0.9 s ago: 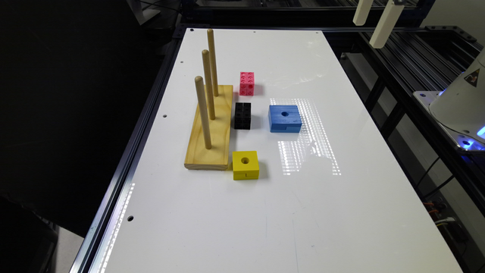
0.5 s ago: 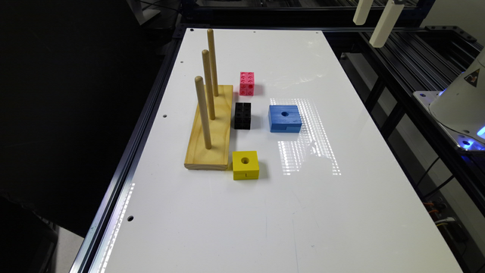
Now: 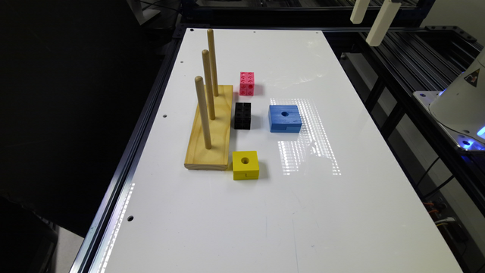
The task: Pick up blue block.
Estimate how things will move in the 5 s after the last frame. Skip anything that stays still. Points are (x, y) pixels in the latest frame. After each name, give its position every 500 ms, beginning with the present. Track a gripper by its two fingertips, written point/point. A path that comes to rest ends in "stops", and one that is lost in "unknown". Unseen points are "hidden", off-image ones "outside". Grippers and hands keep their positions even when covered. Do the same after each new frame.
white robot gripper: (355, 22)/(372, 45) (350, 22)/(366, 45) (343, 27)/(358, 50) (334, 36)/(347, 60) (324, 46)/(335, 70) (317, 47)/(326, 71) (313, 46)/(321, 71) (305, 63)/(311, 88) (302, 68)/(308, 93) (300, 68)/(306, 93) (296, 80)/(301, 105)

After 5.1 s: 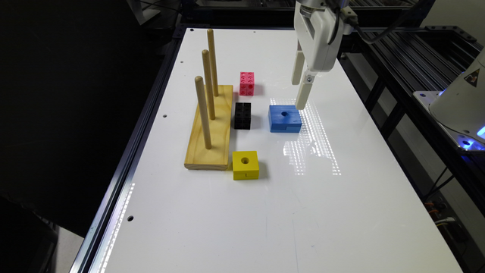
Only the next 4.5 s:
blue wooden block: (285, 118) (285, 118) (285, 118) (285, 118) (285, 118) (285, 119) (286, 120) (285, 112) (289, 93) (294, 74)
white robot gripper: (296, 83)/(299, 108) (293, 96)/(297, 120) (289, 96)/(292, 121) (287, 101)/(290, 127) (281, 109)/(283, 134) (279, 115)/(280, 137) (279, 116)/(280, 136) (278, 108)/(280, 129) (282, 89)/(284, 110) (286, 72)/(289, 93)

